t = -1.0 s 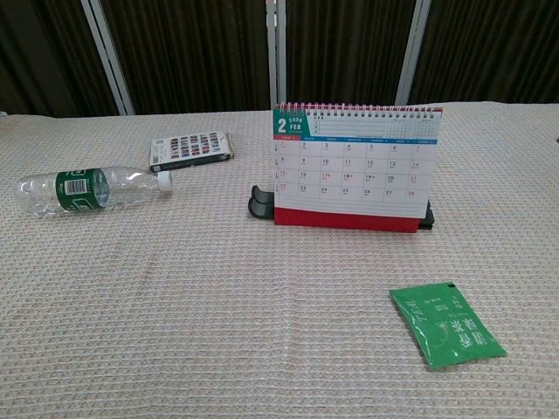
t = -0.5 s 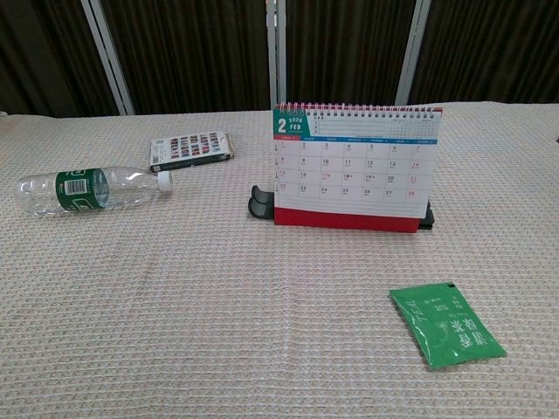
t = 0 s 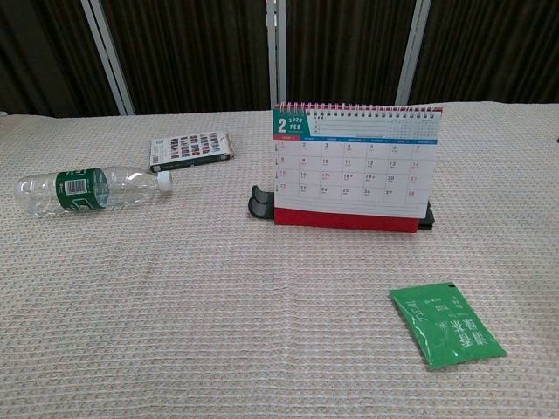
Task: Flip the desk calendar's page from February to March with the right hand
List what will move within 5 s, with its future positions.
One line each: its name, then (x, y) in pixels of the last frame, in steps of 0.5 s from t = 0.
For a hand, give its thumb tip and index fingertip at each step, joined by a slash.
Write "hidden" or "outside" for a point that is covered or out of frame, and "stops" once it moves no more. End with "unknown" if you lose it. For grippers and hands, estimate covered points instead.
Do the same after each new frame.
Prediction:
February calendar page: (355, 161) (355, 161) (355, 161) (355, 161) (355, 160) (350, 158) (346, 114) (359, 57) (360, 50) hidden hidden
black five-fingered robot hand: outside (464, 224)/(428, 188) (402, 243)/(394, 216) (406, 230)/(404, 208) (408, 226)/(407, 206) (382, 219)/(386, 199) (366, 175)/(359, 158) (434, 65)/(412, 30) (431, 81)/(422, 19) (444, 136)/(426, 68) outside

